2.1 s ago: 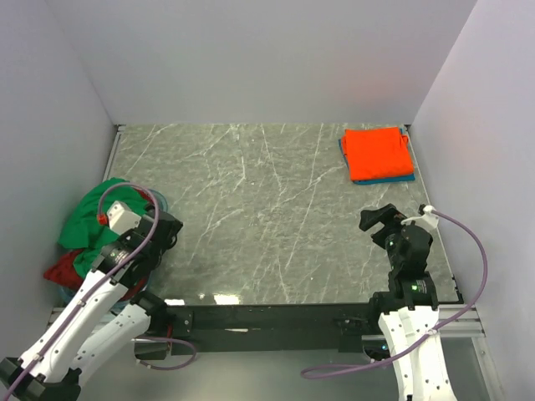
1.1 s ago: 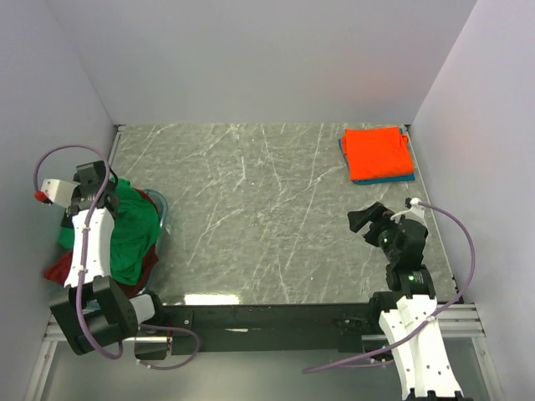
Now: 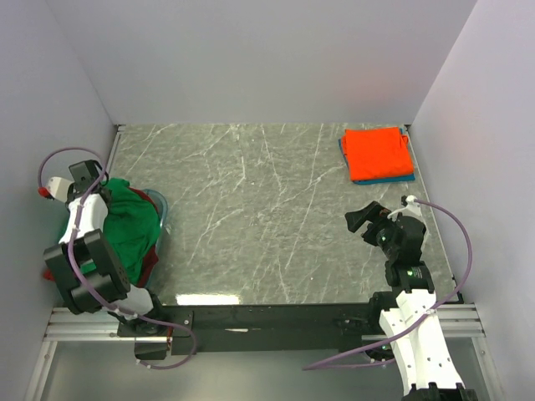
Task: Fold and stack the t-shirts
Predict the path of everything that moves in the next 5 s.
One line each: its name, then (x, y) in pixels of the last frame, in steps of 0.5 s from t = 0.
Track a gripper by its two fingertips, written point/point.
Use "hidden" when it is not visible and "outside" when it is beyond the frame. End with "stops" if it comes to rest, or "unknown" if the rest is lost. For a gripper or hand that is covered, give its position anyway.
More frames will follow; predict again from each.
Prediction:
green t-shirt: (110, 229) (112, 221) (142, 179) (222, 153) (280, 185) (275, 224) (274, 223) (274, 223) (274, 224) stops
robot's left gripper: (102, 206)/(102, 206) (84, 179)/(84, 179) (120, 112)/(120, 112) (223, 81)/(223, 81) (242, 145)/(248, 144) (197, 207)/(222, 194) (244, 159)/(271, 159) (268, 174)/(290, 182) (269, 181)/(269, 181) (261, 169)/(261, 169) (244, 180)/(244, 180)
robot's right gripper: (347, 214)/(367, 224) (347, 214)/(366, 224) (346, 214)/(366, 224) (347, 214)/(367, 223) (354, 216)/(374, 227) (342, 223)/(363, 232) (323, 226)/(346, 232) (327, 226)/(351, 234) (327, 228)/(351, 235) (324, 217)/(347, 227) (318, 220)/(334, 227)

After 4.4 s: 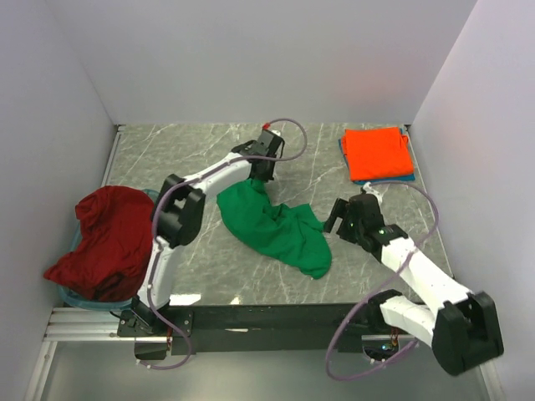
green t-shirt: (274, 225) (275, 227) (275, 230) (275, 213) (282, 189) (303, 235) (319, 234) (316, 238) (315, 238) (316, 227) (325, 222)
robot's left gripper: (265, 177)/(265, 177) (249, 171)/(249, 171) (231, 184)/(231, 184) (202, 161)/(202, 161) (131, 125)/(131, 125) (141, 145)/(141, 145) (177, 210)/(199, 192) (190, 196)/(212, 180) (197, 212)/(221, 198) (197, 216)/(221, 204) (204, 241)/(229, 232)
robot's right gripper: (325, 225)/(349, 235) (320, 218)/(338, 226) (318, 222)/(318, 222) (352, 171)/(352, 171) (459, 130)/(459, 130) (514, 139)/(514, 139) (384, 132)/(406, 139) (334, 179)/(359, 185) (303, 267)/(326, 271) (312, 235)/(335, 243) (333, 223)/(356, 232)

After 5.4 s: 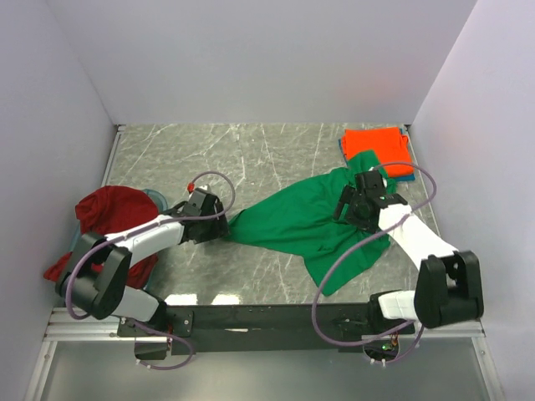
green t-shirt: (326, 221) (326, 221) (326, 221) (326, 221) (326, 220) (320, 207) (315, 177) (303, 191) (291, 220) (274, 240) (267, 246)
robot's left gripper: (210, 238)/(228, 233) (211, 228)/(219, 225) (219, 224)/(219, 224) (215, 229)/(215, 229) (215, 228)/(215, 228) (216, 197)/(216, 197) (188, 123)/(188, 123) (118, 113)/(118, 113) (121, 100)/(121, 100) (197, 156)/(218, 147) (191, 158)/(215, 147)
robot's right gripper: (336, 218)/(360, 228) (336, 232)/(361, 240) (317, 261)/(342, 263) (313, 297)/(335, 294) (324, 293)/(324, 293) (345, 221)/(345, 221) (423, 136)/(423, 136) (519, 135)/(519, 135) (512, 129)/(512, 129) (343, 137)/(355, 135) (333, 154)/(354, 155)

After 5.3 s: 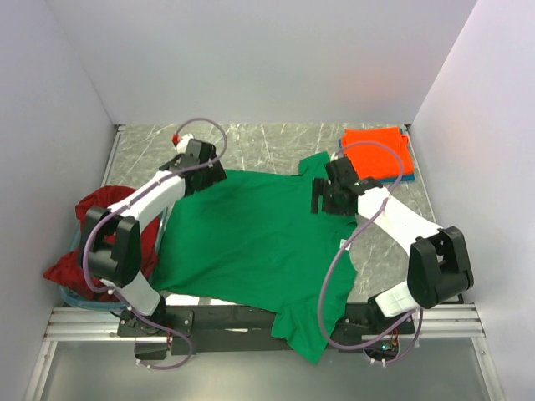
green t-shirt: (267, 246) (267, 246) (267, 246) (268, 236) (272, 218) (270, 213) (270, 213) (270, 213) (273, 213) stops
robot's left gripper: (194, 189)/(219, 177) (198, 200)/(222, 189) (200, 198)/(223, 187) (202, 189)/(224, 178) (205, 179)/(227, 168) (207, 172)/(229, 161) (199, 179)/(222, 167) (191, 220)/(215, 207) (191, 224)/(214, 210) (182, 245)/(205, 227) (178, 262)/(199, 241)
robot's right gripper: (314, 211)/(338, 213) (316, 221)/(339, 224) (318, 208)/(340, 211) (318, 191)/(340, 193) (319, 172)/(340, 173) (321, 162)/(342, 163) (313, 178)/(337, 180) (316, 235)/(340, 238) (327, 230)/(351, 235) (325, 216)/(350, 219) (325, 218)/(350, 222)

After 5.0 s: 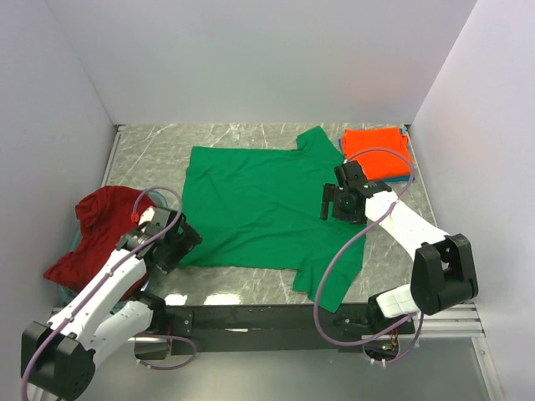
green t-shirt: (275, 213) (275, 213) (275, 213) (275, 213) (275, 213) (275, 213) (275, 213) (275, 212) (275, 208) (274, 202) (273, 197)
robot's left gripper: (178, 263)/(199, 242) (180, 273)/(192, 259) (178, 271)/(187, 262) (183, 263)/(183, 263) (184, 260)/(184, 260) (185, 259)/(185, 259) (185, 259)/(185, 259) (186, 259)/(186, 259) (189, 245)/(189, 245) (185, 233)/(185, 233) (185, 221)/(185, 221)
robot's right gripper: (325, 218)/(350, 222) (324, 219)/(349, 222) (324, 219)/(349, 222) (324, 220)/(349, 223) (306, 250)/(332, 246) (306, 312)/(329, 303) (314, 311)/(329, 306) (326, 305)/(326, 305) (325, 270)/(325, 270) (332, 236)/(332, 236) (336, 217)/(336, 217)

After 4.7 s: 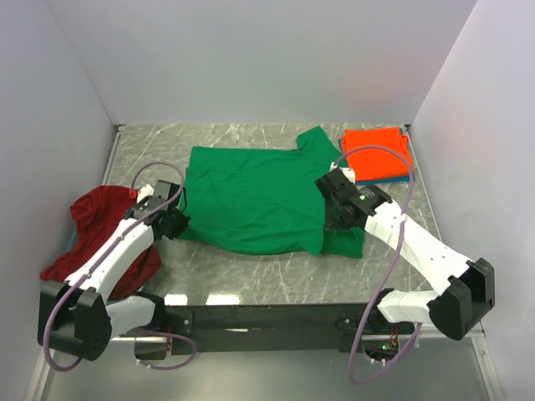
robot's left gripper: (184, 228)/(184, 228) (186, 213)/(186, 213) (184, 203)/(184, 203) (184, 196)/(193, 188) (177, 187)/(197, 168) (192, 206)/(213, 189) (191, 209)/(212, 193) stops
robot's right gripper: (334, 226)/(334, 226) (337, 209)/(337, 209) (340, 195)/(340, 195) (336, 186)/(337, 186) (326, 187)/(344, 189) (307, 206)/(321, 210) (304, 207)/(316, 211) (302, 207)/(307, 208) (305, 201)/(305, 201) (295, 182)/(305, 184) (306, 190)/(325, 194)

